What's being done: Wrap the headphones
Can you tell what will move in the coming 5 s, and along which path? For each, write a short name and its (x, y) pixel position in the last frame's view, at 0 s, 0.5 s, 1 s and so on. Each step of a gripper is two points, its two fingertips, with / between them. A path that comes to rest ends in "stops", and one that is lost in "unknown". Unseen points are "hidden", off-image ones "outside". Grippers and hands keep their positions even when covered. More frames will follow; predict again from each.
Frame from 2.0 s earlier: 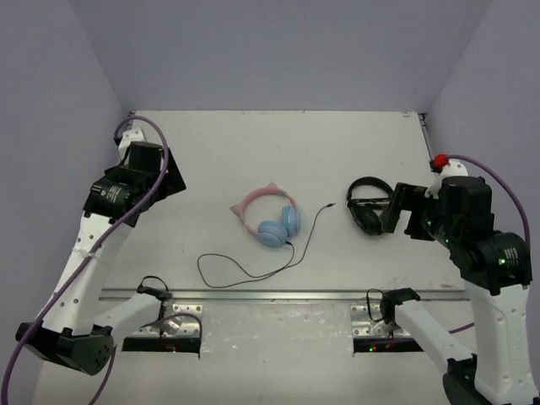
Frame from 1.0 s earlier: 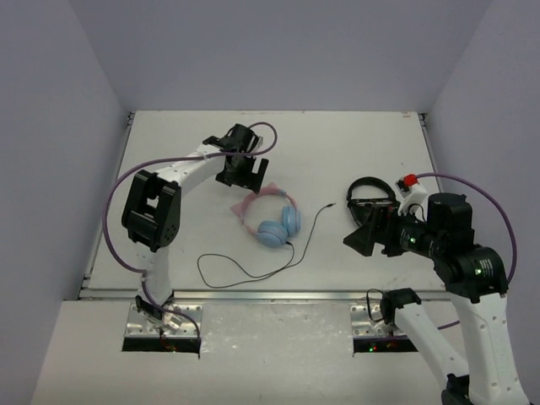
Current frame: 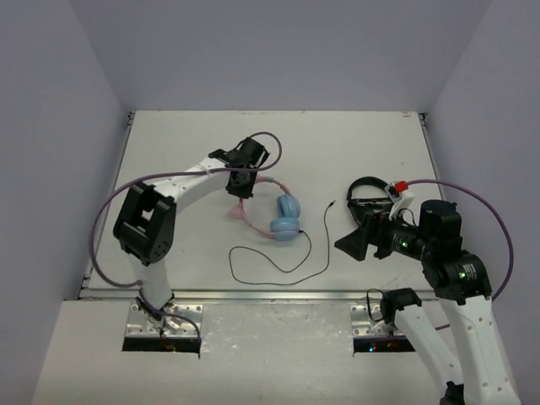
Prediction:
pink and blue cat-ear headphones: (268, 210) (273, 171) (273, 146) (266, 138) (262, 134) (258, 132) (258, 141) (264, 179) (296, 227) (292, 228) (282, 206)
thin black headphone cable: (285, 256) (309, 239) (321, 222) (320, 215) (322, 210) (322, 205) (323, 205) (346, 204) (347, 222) (343, 232) (343, 225)
robot's left gripper: (244, 196)/(245, 196) (232, 171)/(233, 171) (228, 156)/(229, 156) (220, 150)/(221, 149) (215, 147)/(216, 146) (215, 147)/(216, 146) (208, 143)/(209, 143) (220, 175)/(222, 175) (268, 212)/(269, 213) (266, 209)/(267, 210) (244, 189)/(245, 189)
robot's right gripper: (336, 243)/(357, 237) (320, 193)/(339, 189) (301, 190)/(314, 185) (301, 191)/(310, 188) (302, 177)/(311, 177) (292, 165)/(298, 164) (294, 173)/(294, 173) (362, 161)/(362, 161) (333, 174)/(333, 174) (322, 182)/(322, 182) (329, 180)/(329, 180)

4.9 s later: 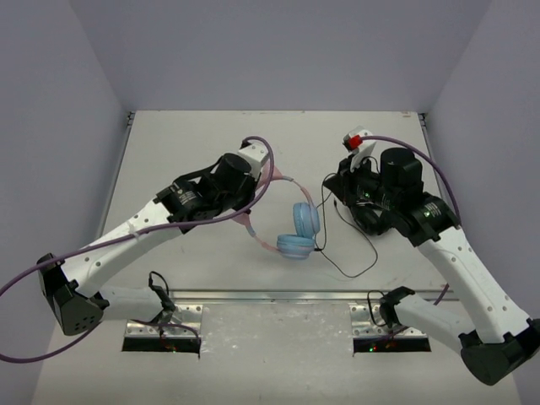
pink and blue cat-ear headphones: (283, 216) (273, 160) (249, 137) (249, 111) (230, 103) (209, 102) (205, 102) (211, 105) (215, 117) (217, 131) (227, 140)
thin black headphone cable: (343, 228) (339, 214) (328, 212) (299, 191) (282, 186) (266, 189) (267, 197) (265, 198) (256, 196) (262, 204) (279, 211)
robot's left gripper: (252, 194)/(253, 195) (231, 164)/(233, 164) (200, 158)/(202, 157) (210, 139)/(211, 138) (193, 135)/(194, 134) (184, 139)/(185, 138) (177, 139)/(178, 138) (177, 135)/(178, 134) (183, 142)/(183, 141) (178, 154)/(179, 153) (188, 157)/(190, 156)
robot's right gripper: (325, 182)/(325, 182) (327, 181)/(327, 181) (296, 180)/(297, 179) (247, 186)/(251, 184) (242, 199)/(242, 199) (239, 217)/(239, 217) (237, 225)/(237, 225) (247, 232)/(247, 232) (229, 233)/(229, 233) (234, 231)/(234, 231) (258, 229)/(258, 229)

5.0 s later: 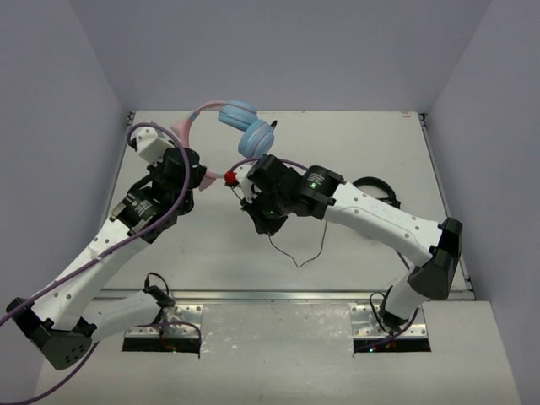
pink and blue cat-ear headphones: (228, 140) (252, 176) (273, 210) (282, 235) (281, 241) (282, 227) (281, 193) (277, 146) (251, 88) (245, 80) (241, 103)
thin black headphone cable: (280, 211) (293, 214) (302, 219) (302, 234) (298, 240) (297, 232) (293, 199) (278, 163) (250, 131) (249, 137) (257, 151)
robot's left gripper: (189, 156)/(190, 155) (206, 162)/(207, 162) (245, 196)/(246, 197) (261, 215)/(262, 216) (262, 215)/(262, 216) (261, 201)/(262, 202) (251, 167)/(252, 168) (240, 124)/(242, 124) (192, 97)/(193, 96) (198, 92)/(199, 91) (198, 115)/(199, 114)
robot's right gripper: (259, 229)/(259, 229) (280, 223)/(280, 223) (310, 198)/(310, 198) (324, 196)/(324, 196) (317, 202)/(317, 202) (320, 203)/(320, 203) (298, 198)/(302, 195) (252, 193)/(258, 188) (229, 198)/(230, 198) (236, 244)/(236, 244) (251, 223)/(251, 223)

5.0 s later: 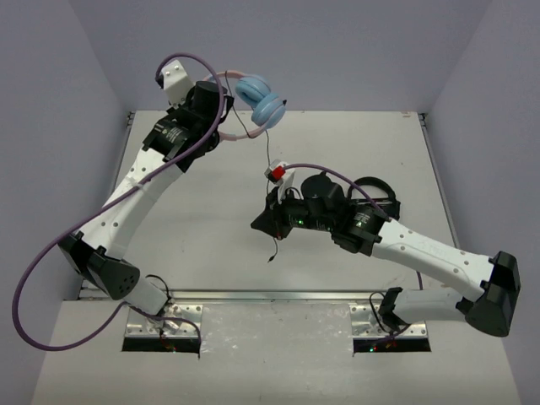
pink and blue cat-ear headphones: (242, 104) (234, 92) (237, 119) (244, 163) (264, 212) (267, 226) (264, 217) (264, 200) (267, 175) (271, 153) (268, 130)
thin black headphone cable: (258, 152) (245, 142) (248, 157) (262, 178) (275, 207) (280, 215) (281, 209) (280, 198) (275, 178) (270, 157) (268, 139)
robot's left gripper: (198, 115)/(200, 114) (190, 109)/(191, 108) (192, 135)/(193, 134) (214, 156)/(215, 156) (242, 189)/(243, 189) (241, 203)/(242, 203) (236, 188)/(238, 189) (235, 181)/(236, 182) (232, 157)/(233, 157) (228, 141)/(229, 141) (218, 131)/(219, 130)
robot's right gripper: (252, 225)/(252, 225) (253, 240)/(253, 240) (244, 220)/(244, 220) (256, 191)/(256, 191) (284, 165)/(284, 165) (302, 166)/(302, 166) (313, 168)/(313, 168) (312, 170)/(312, 170) (303, 178)/(303, 178) (280, 176)/(280, 176) (248, 175)/(249, 175)

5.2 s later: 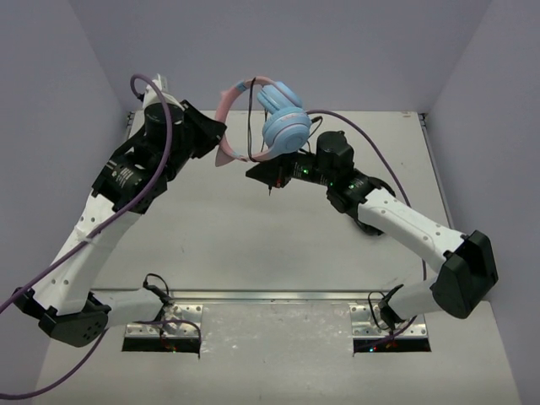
pink and blue cat-ear headphones: (267, 121) (266, 111) (264, 107) (258, 104) (252, 111) (247, 132) (246, 154) (249, 173) (256, 196) (269, 216) (273, 228)
thin black headphone cable: (267, 132) (265, 120) (264, 116) (260, 113) (255, 118) (249, 136) (248, 157) (251, 174) (257, 196) (272, 218) (275, 230)
robot's left gripper: (220, 126)/(221, 125) (217, 115)/(218, 114) (217, 119)/(218, 117) (217, 126)/(218, 125) (209, 127)/(210, 126) (206, 145)/(207, 144) (210, 163)/(212, 162) (216, 180)/(217, 180) (223, 201)/(224, 200) (240, 216)/(241, 216) (241, 231)/(242, 231)
robot's right gripper: (246, 173)/(246, 173) (249, 175)/(249, 175) (245, 180)/(246, 179) (244, 173)/(244, 173) (240, 172)/(240, 172) (239, 183)/(239, 183) (239, 195)/(240, 195) (238, 202)/(240, 202) (248, 223)/(250, 224) (262, 241)/(264, 242) (266, 252)/(268, 254)

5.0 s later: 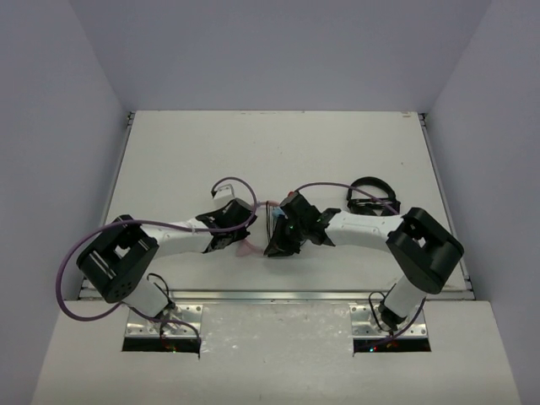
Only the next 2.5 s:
robot's left gripper: (241, 231)/(242, 230) (237, 232)/(249, 229) (231, 220)/(250, 214) (204, 185)/(234, 172) (121, 167)/(156, 148) (110, 184)/(147, 166)
robot's right gripper: (266, 252)/(268, 253) (261, 249)/(268, 252) (262, 246)/(277, 253) (278, 225)/(307, 226) (389, 186)/(429, 187) (410, 197)/(454, 196)

